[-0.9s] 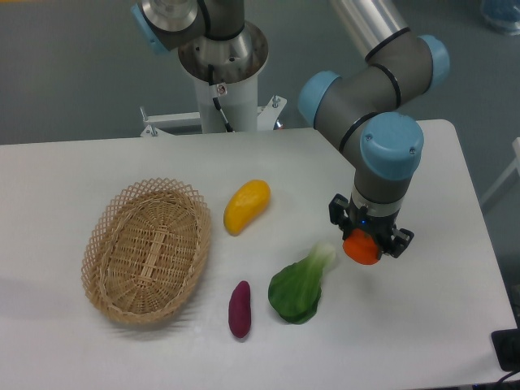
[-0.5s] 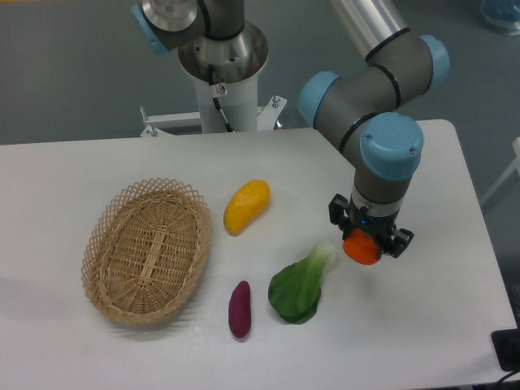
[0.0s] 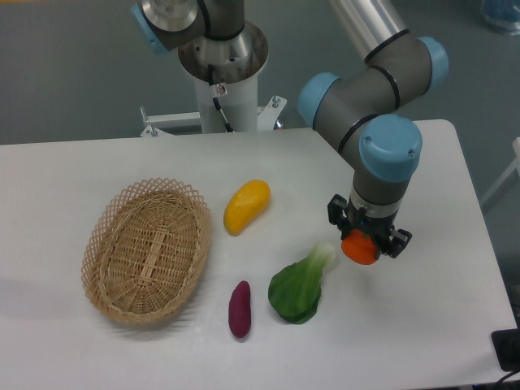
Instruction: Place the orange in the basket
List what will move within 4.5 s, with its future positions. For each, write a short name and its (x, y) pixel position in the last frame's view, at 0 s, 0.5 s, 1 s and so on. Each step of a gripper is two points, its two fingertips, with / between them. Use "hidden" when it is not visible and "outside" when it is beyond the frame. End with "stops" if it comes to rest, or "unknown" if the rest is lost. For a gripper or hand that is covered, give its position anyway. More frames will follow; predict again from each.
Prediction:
orange fruit: (361, 245) (347, 248) (289, 263) (231, 278) (173, 278) (151, 275) (141, 274) stops
gripper: (375, 254)/(348, 238) (363, 254)/(336, 239) (322, 273)/(294, 259) (259, 297)/(229, 286) (185, 284)/(161, 269) (151, 278)/(129, 262) (159, 281)/(127, 256) (229, 300)/(188, 282) (324, 278)/(278, 262) (377, 248)/(333, 225)

